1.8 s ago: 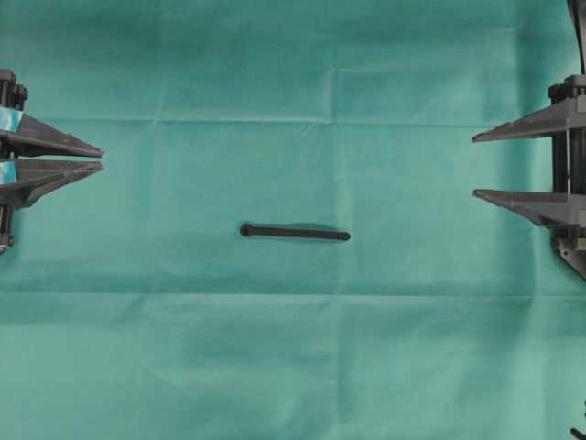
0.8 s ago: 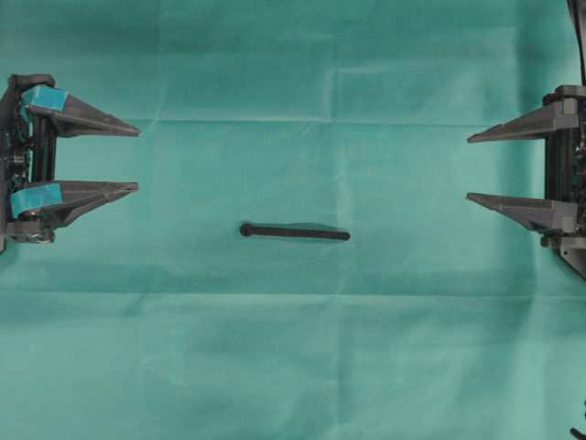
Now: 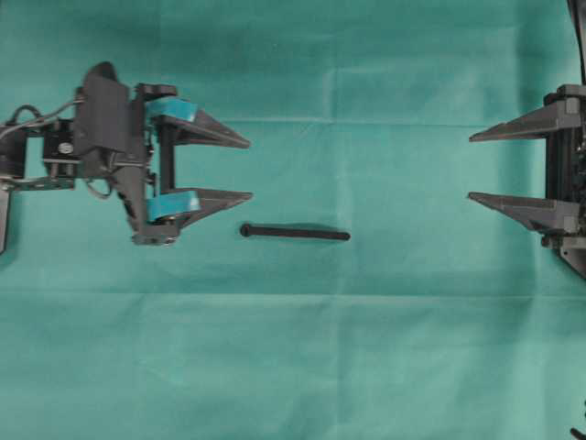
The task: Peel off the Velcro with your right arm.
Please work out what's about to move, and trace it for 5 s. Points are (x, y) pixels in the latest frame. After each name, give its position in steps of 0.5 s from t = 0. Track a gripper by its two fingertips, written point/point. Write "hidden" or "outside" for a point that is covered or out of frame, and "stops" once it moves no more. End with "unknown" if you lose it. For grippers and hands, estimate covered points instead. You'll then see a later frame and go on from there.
black Velcro strap: (294, 233) (294, 233) (294, 233) (294, 233) (294, 233) (294, 233) (294, 231) (295, 229) (299, 214) (302, 201) (295, 188)
robot's left gripper: (254, 142)/(255, 204) (284, 162)/(286, 219) (287, 178)/(288, 231) (291, 201)/(291, 253) (295, 209)/(295, 258) (293, 215)/(293, 262) (293, 235)/(293, 243) (293, 235)/(293, 241) (293, 220)/(293, 227) (287, 206)/(287, 214) (284, 198)/(285, 205)
robot's right gripper: (482, 193)/(481, 147) (485, 194)/(484, 148) (485, 195)/(484, 149) (485, 195)/(484, 149) (485, 197)/(484, 151) (485, 197)/(484, 152) (486, 197)/(485, 151) (485, 198)/(484, 152) (484, 203)/(483, 157) (474, 206)/(473, 158) (448, 213)/(450, 166)

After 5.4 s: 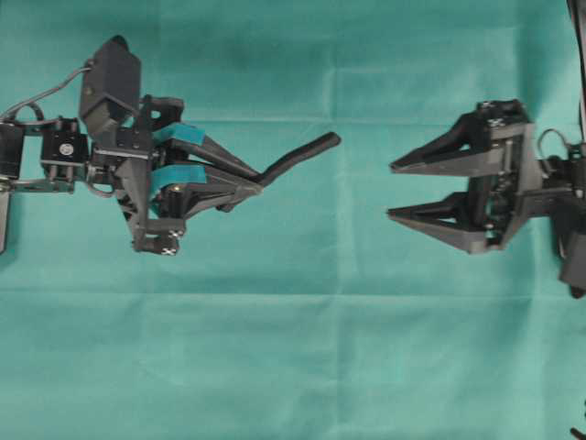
black Velcro strap: (278, 170) (269, 173) stops
robot's left gripper: (264, 180)/(264, 187) (255, 182)/(256, 188) stops
robot's right gripper: (400, 213)/(401, 173) (359, 191)/(360, 153) (351, 169)/(354, 134) (335, 158)/(336, 145) (333, 156)/(334, 143) (331, 156)/(331, 147) (337, 154)/(337, 147) (337, 153)/(338, 147) (338, 151)/(338, 147) (337, 146)/(337, 144) (335, 154)/(338, 134)

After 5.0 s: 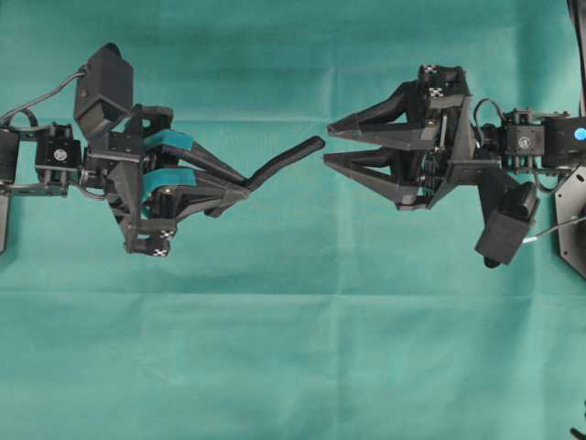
robot's right gripper: (335, 154)/(338, 134) (333, 151)/(333, 142) (333, 149)/(334, 144) (334, 146)/(334, 145) (336, 149)/(336, 148) (331, 152)/(331, 152) (327, 157)/(327, 157) (327, 157)/(327, 157) (327, 157)/(327, 156) (339, 155)/(339, 154) (339, 161)/(340, 148)

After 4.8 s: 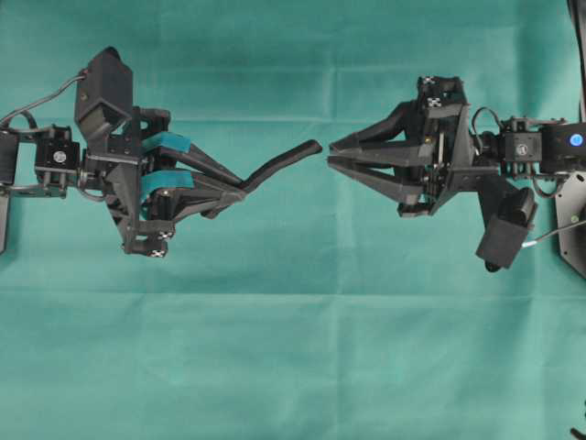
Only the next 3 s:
robot's right gripper: (339, 159)/(339, 151) (336, 162)/(337, 149) (331, 161)/(332, 148) (330, 160)/(331, 147) (327, 159)/(328, 147) (328, 151)/(328, 151) (317, 157)/(317, 157)

